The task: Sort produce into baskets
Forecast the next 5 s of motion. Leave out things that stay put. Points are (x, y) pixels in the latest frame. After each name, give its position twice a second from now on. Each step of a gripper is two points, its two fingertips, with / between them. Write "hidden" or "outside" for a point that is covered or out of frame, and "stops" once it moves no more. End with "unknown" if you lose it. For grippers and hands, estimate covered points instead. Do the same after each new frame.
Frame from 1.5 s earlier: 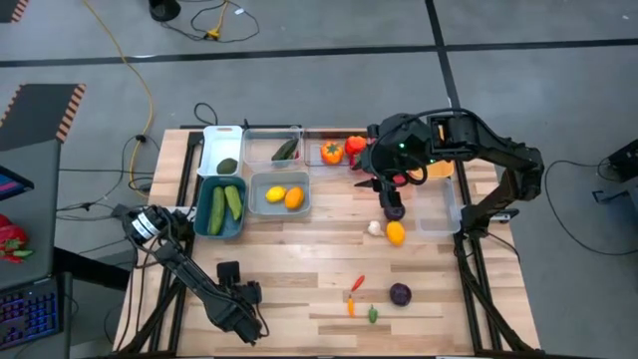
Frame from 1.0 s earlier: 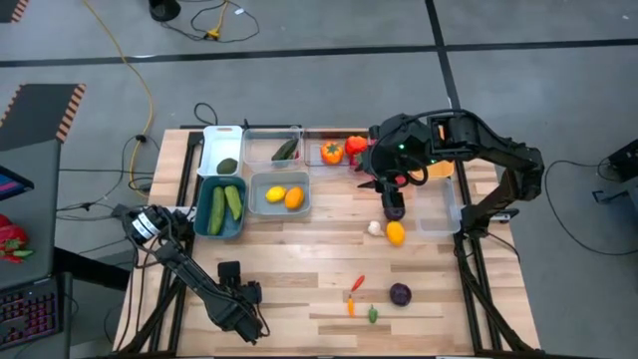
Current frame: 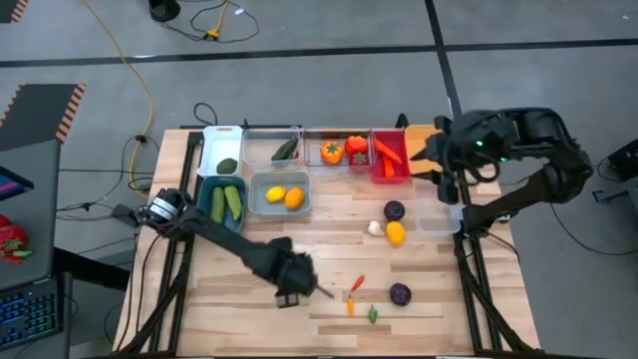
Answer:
white garlic bulb: hidden hidden (365, 182) (370, 158) (402, 150) (401, 140) (401, 146) (403, 143) (407, 142) (409, 145) (410, 148)
robot's left gripper: (291, 268)/(293, 279) (345, 234)/(347, 244) (369, 183)/(372, 194) (375, 151)/(379, 161) (406, 143)/(411, 153) (404, 133)/(410, 142) (405, 139)/(410, 147) (407, 138)/(412, 145) (411, 137)/(415, 144) (416, 144)/(419, 152) (416, 143)/(419, 152)
robot's right gripper: (409, 176)/(409, 160) (415, 193)/(416, 179) (407, 199)/(408, 186) (397, 177)/(402, 164) (390, 168)/(395, 155) (390, 168)/(395, 155) (399, 152)/(406, 140) (417, 152)/(427, 142) (416, 164)/(425, 154) (415, 167)/(423, 157) (418, 163)/(419, 163)

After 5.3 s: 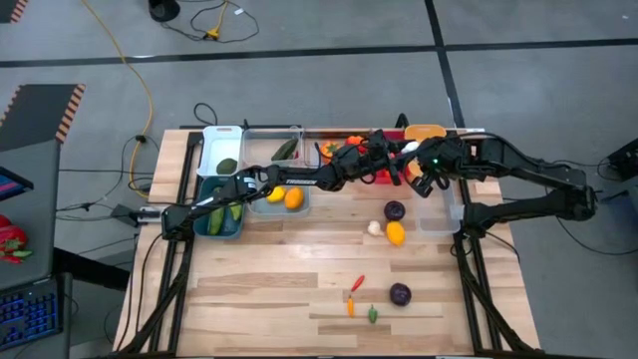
robot's left gripper: (416, 143)/(419, 152) (415, 143)/(420, 154) (415, 144)/(419, 162) (409, 138)/(406, 156) (389, 125)/(390, 148) (353, 136)/(353, 161) (332, 143)/(334, 170) (294, 163)/(303, 188) (278, 179)/(285, 202) (282, 183)/(288, 207) (281, 183)/(288, 207)
robot's right gripper: (418, 164)/(419, 163) (418, 164)/(418, 163) (429, 157)/(430, 156) (445, 148)/(446, 147) (442, 157)/(443, 156) (438, 156)/(442, 153) (439, 162)/(448, 156) (418, 180)/(423, 174) (381, 198)/(385, 193) (380, 210)/(384, 202) (378, 211)/(384, 199)

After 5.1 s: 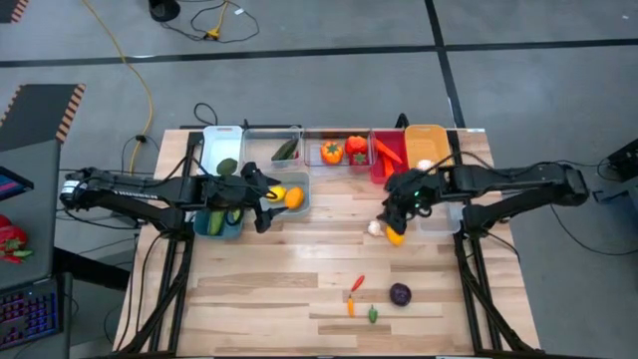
white garlic bulb: (375, 228) hidden hidden hidden hidden hidden hidden hidden hidden hidden (415, 164)
robot's right gripper: (376, 218)/(382, 205) (371, 233)/(374, 217) (374, 238)/(376, 222) (374, 234)/(375, 227) (388, 203)/(390, 196) (412, 165)/(417, 159) (422, 157)/(430, 149) (420, 160)/(431, 149) (396, 178)/(405, 167) (377, 222)/(379, 207) (367, 278)/(361, 262)

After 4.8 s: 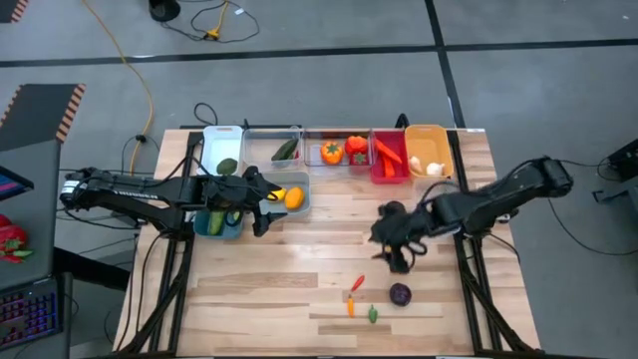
red chili pepper: (358, 283) (357, 284) (357, 284) (356, 284) (343, 263) (326, 246) (315, 237) (314, 236) (313, 237) (313, 237) (308, 230)
robot's left gripper: (282, 190)/(287, 213) (282, 190)/(288, 213) (282, 190)/(288, 213) (282, 190)/(288, 213) (291, 202)/(295, 227) (313, 224)/(314, 249) (316, 231)/(317, 248) (317, 234)/(317, 244) stops
robot's right gripper: (372, 258)/(369, 241) (365, 288)/(358, 272) (365, 287)/(360, 275) (363, 283)/(362, 279) (351, 269)/(350, 266) (328, 240)/(328, 237) (319, 239)/(319, 236) (318, 239)/(318, 236) (318, 239)/(318, 236) (318, 239)/(318, 236) (319, 246)/(319, 237)

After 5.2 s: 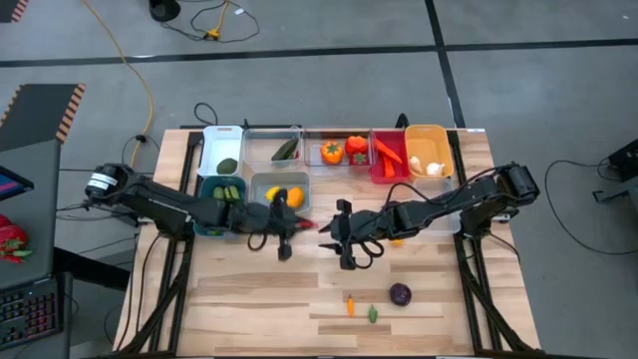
small green pepper: (373, 314) (373, 314) (373, 314) (373, 314) (373, 314) hidden hidden hidden hidden (311, 232) (303, 228)
robot's left gripper: (313, 223)/(314, 226) (278, 151)/(280, 153) (267, 139)/(270, 143) (264, 136)/(271, 144) (264, 136)/(271, 144) (265, 137)/(272, 144) (265, 137)/(272, 144) (274, 141)/(279, 149) (301, 172)/(302, 184) (303, 209)/(303, 221) (298, 219)/(298, 230)
robot's right gripper: (319, 249)/(319, 235) (326, 253)/(324, 239) (329, 264)/(326, 250) (345, 285)/(342, 271) (378, 318)/(372, 304) (379, 321)/(372, 309) (375, 320)/(369, 309) (371, 311)/(368, 306) (346, 268)/(344, 263) (322, 237)/(321, 232) (300, 229)/(301, 224)

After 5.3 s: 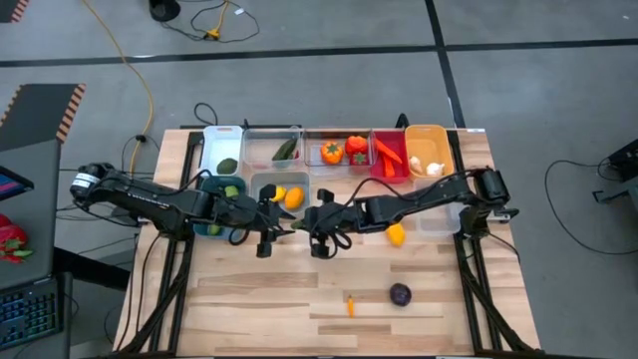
robot's left gripper: (296, 219)/(295, 231) (294, 217)/(294, 228) (294, 220)/(294, 224) (293, 215)/(294, 218) (281, 165)/(283, 168) (266, 143)/(269, 146) stops
robot's right gripper: (299, 227)/(300, 222) (295, 225)/(296, 220) (295, 226)/(296, 220) (304, 230)/(305, 216) (325, 235)/(326, 220) (329, 248)/(329, 232) (341, 270)/(339, 255) (357, 301)/(351, 285) (354, 309)/(346, 296) (354, 310)/(348, 300) (353, 307)/(349, 302)

